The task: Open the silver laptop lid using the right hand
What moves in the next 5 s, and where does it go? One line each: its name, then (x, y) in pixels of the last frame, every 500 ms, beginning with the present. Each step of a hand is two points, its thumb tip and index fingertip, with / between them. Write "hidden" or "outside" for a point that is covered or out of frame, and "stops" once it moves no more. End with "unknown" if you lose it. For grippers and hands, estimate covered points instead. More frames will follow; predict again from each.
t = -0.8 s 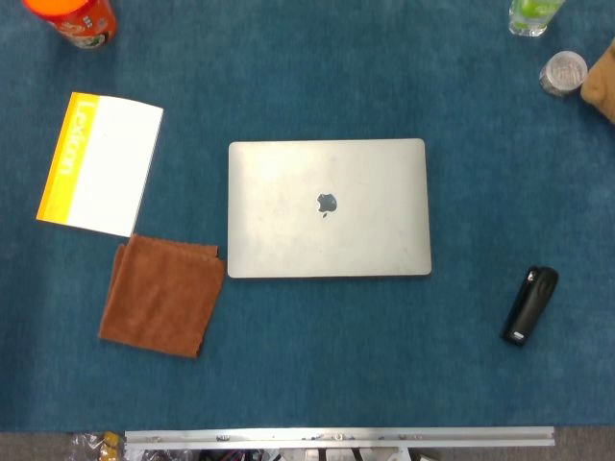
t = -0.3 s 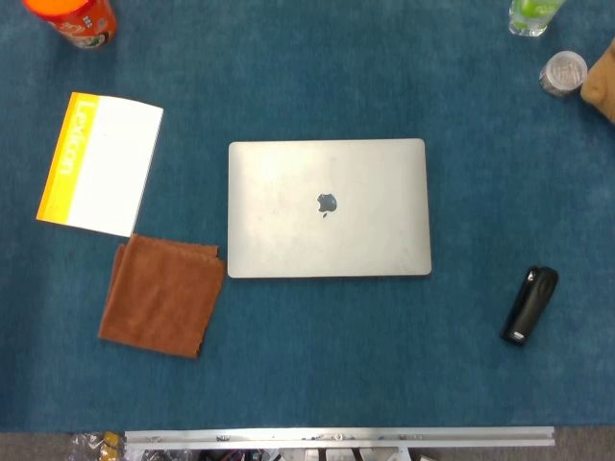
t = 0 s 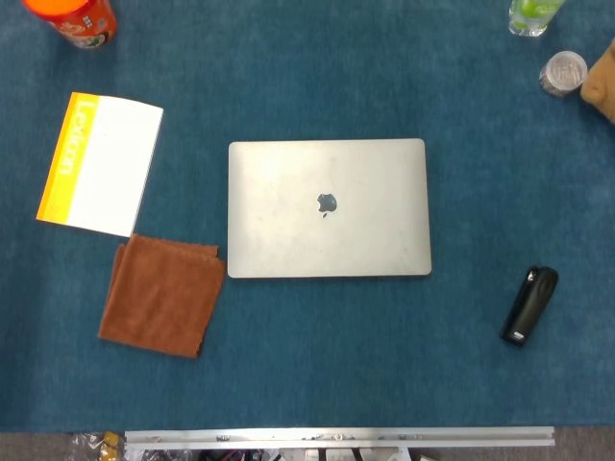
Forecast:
silver laptop: (330, 208) (330, 208) (330, 208) (330, 208) (330, 208) (330, 208) (330, 208) (324, 197) (320, 182) (317, 171) (316, 166)
left robot hand: outside outside outside outside outside outside outside outside outside (39, 269)/(54, 231) (90, 272)/(110, 230)
right robot hand: outside outside (435, 251)/(403, 151) (374, 271)/(331, 180) (344, 282)/(295, 199) (329, 283)/(278, 205) (321, 281)/(269, 204) (311, 266)/(264, 200) (301, 244)/(254, 186) (295, 223)/(245, 165) (296, 205)/(246, 144)

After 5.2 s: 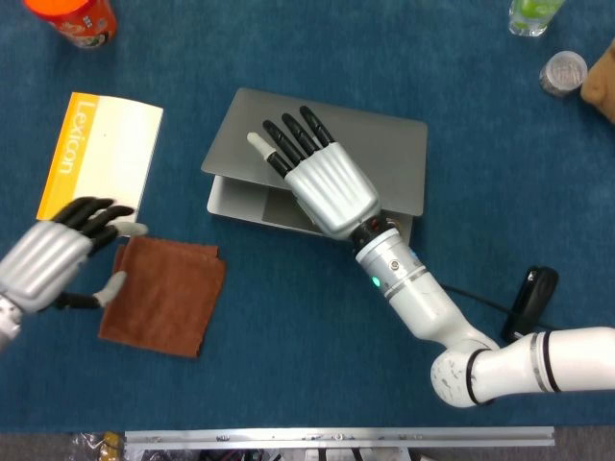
silver laptop: (316, 165) (318, 165) (320, 164) (322, 162) (325, 160) (328, 157) (328, 146) (331, 122) (333, 114) stops
left robot hand: (123, 274)/(147, 230) (174, 271)/(203, 227) (210, 273)/(240, 231) (228, 273)/(256, 233) (235, 272)/(261, 233) (238, 273)/(263, 235) (238, 274)/(263, 235) (235, 273)/(260, 235) (230, 267)/(254, 228) (205, 246)/(227, 202) (139, 221)/(155, 167)
right robot hand: (298, 197)/(249, 136) (302, 189)/(253, 126) (305, 184)/(256, 120) (307, 181)/(259, 117) (313, 170)/(266, 102) (332, 136)/(292, 60) (368, 82)/(337, 7) (403, 35)/(380, 0) (416, 10)/(398, 0) (412, 26)/(398, 0) (466, 79)/(455, 8)

